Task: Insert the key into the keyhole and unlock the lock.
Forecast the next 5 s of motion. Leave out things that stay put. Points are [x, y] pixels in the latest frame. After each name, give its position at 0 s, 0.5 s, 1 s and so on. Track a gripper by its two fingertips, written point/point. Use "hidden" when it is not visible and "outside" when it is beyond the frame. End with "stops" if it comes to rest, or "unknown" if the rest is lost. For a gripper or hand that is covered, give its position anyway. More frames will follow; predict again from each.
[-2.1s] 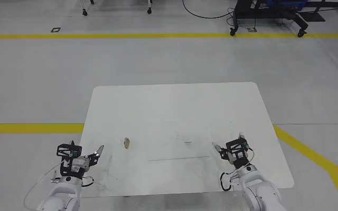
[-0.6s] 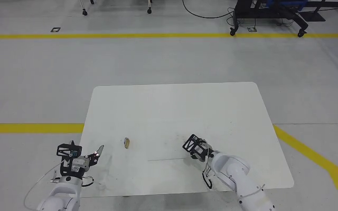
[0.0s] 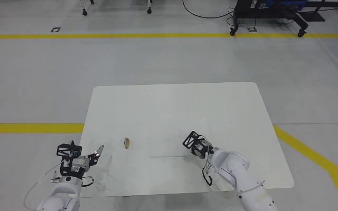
small silver key: hidden [190, 143] [189, 146] [187, 148] [186, 149] [181, 150] [175, 151] [173, 152] stops
robot's left gripper: [71, 142]/[105, 147] [71, 142]/[105, 147] [71, 142]/[105, 147] [106, 132]/[136, 151] [127, 136]/[149, 159] [150, 151]/[141, 161] [161, 153]/[159, 158] [169, 153]/[170, 156] [169, 154]/[169, 154] stops
robot's right gripper: [188, 141]/[188, 141] [189, 143]/[189, 143] [190, 142]/[190, 141] [187, 143]/[187, 143] [186, 149]/[186, 149] [178, 151]/[178, 151] [177, 151]/[177, 150] [172, 153]/[172, 152] [172, 153]/[172, 153] [172, 155]/[171, 154] [171, 156]/[171, 156]

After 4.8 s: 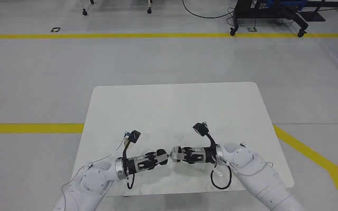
small silver key: [171, 155] [171, 154] [189, 137] [189, 137] [189, 137] [189, 137] [189, 137] [187, 134] [183, 128] [179, 122] [174, 119]
brass padlock: [127, 143] [127, 143] [127, 143] [127, 143] [127, 143] [127, 143] [131, 134] [138, 129] [147, 131] [157, 133] [164, 133]
robot's left gripper: [168, 155]/[168, 155] [166, 151]/[166, 156] [120, 141]/[130, 155] [109, 141]/[131, 152] [120, 140]/[132, 145] [123, 139]/[130, 142] [125, 135]/[125, 135] [138, 127]/[138, 127] [148, 133]/[148, 133] [158, 134]/[158, 134] [160, 131]/[160, 131]
robot's right gripper: [171, 157]/[171, 155] [172, 154]/[172, 154] [190, 138]/[190, 138] [190, 138]/[190, 138] [190, 138]/[190, 138] [190, 138]/[190, 138] [190, 138]/[190, 138] [190, 138]/[190, 138] [190, 137]/[190, 137] [183, 118]/[183, 118] [176, 119]/[176, 119]

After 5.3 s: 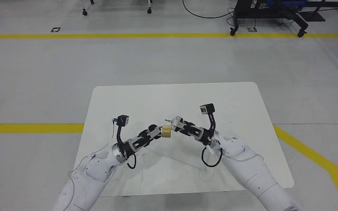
small silver key: [170, 121] [165, 127] [169, 125] [173, 123] [167, 130] [172, 127] [177, 125] [180, 122] [180, 118] [176, 120] [176, 120]
brass padlock: [164, 131] [162, 131] [157, 129] [161, 134] [163, 135] [164, 127] [165, 119] [168, 117] [169, 114] [169, 112] [166, 113]
robot's left gripper: [160, 128]/[160, 128] [159, 128]/[159, 128] [152, 127]/[152, 127] [162, 131]/[162, 131] [165, 125]/[165, 125] [168, 120]/[168, 120] [168, 112]/[168, 112] [172, 112]/[172, 112] [169, 106]/[169, 106] stops
robot's right gripper: [172, 121]/[172, 121] [166, 128]/[166, 128] [176, 124]/[175, 124] [177, 121]/[177, 120] [164, 133]/[164, 133] [176, 129]/[176, 129] [181, 126]/[181, 126] [181, 125]/[181, 125] [179, 122]/[179, 122] [178, 121]/[178, 121] [177, 120]/[177, 120]

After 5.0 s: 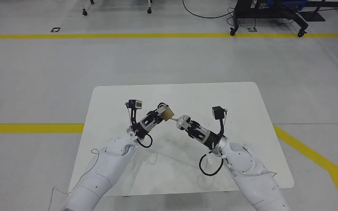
small silver key: [176, 120] [177, 119] [177, 118] [179, 114] [181, 109] stops
brass padlock: [166, 113] [166, 111] [165, 110] [168, 107] [170, 103] [172, 102] [172, 102] [173, 102] [173, 103] stops
robot's left gripper: [168, 105]/[168, 105] [168, 105]/[168, 105] [169, 104]/[169, 104] [169, 95]/[169, 95] [173, 94]/[173, 94] [173, 93]/[173, 93] [173, 94]/[173, 94] [173, 93]/[173, 93] [173, 93]/[173, 93] [174, 95]/[174, 95] [176, 97]/[176, 97]
robot's right gripper: [177, 120]/[177, 120] [177, 120]/[177, 120] [178, 121]/[178, 121] [187, 110]/[187, 110] [185, 108]/[185, 108] [183, 109]/[183, 109] [183, 109]/[183, 109] [181, 109]/[181, 109] stops

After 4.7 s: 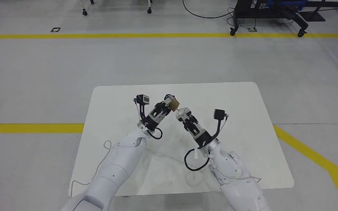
small silver key: [178, 110] [180, 110] [181, 111] [180, 111] [180, 110] [179, 111] [182, 110] stops
robot's right gripper: [179, 110]/[179, 109] [181, 109]/[181, 109] [181, 110]/[181, 110] [180, 109]/[180, 109] [180, 109]/[180, 109] [178, 109]/[178, 109] [180, 107]/[180, 107] [185, 105]/[185, 105] [181, 112]/[181, 112] [185, 109]/[185, 109] [184, 108]/[184, 108]

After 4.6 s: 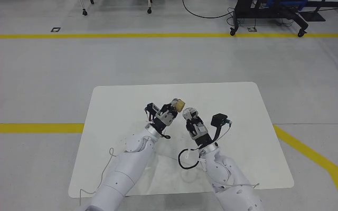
small silver key: [184, 111] [184, 111] [184, 111] [181, 120] [179, 128] [177, 133] [179, 135] [180, 141] [181, 140] stops
brass padlock: [178, 105] [179, 106] [180, 107] [171, 103] [162, 100] [161, 103] stops
robot's left gripper: [180, 99]/[180, 99] [180, 100]/[180, 100] [181, 101]/[181, 100] [181, 100]/[180, 100] [164, 93]/[164, 93] [161, 96]/[161, 96] stops
robot's right gripper: [185, 109]/[185, 109] [184, 108]/[184, 108] [184, 108]/[184, 108] [185, 107]/[185, 107] [177, 125]/[177, 124] [173, 133]/[178, 131] [175, 135]/[183, 131] [172, 146]/[187, 138] [173, 143]/[187, 136] [176, 141]/[186, 136] [174, 143]/[183, 138]

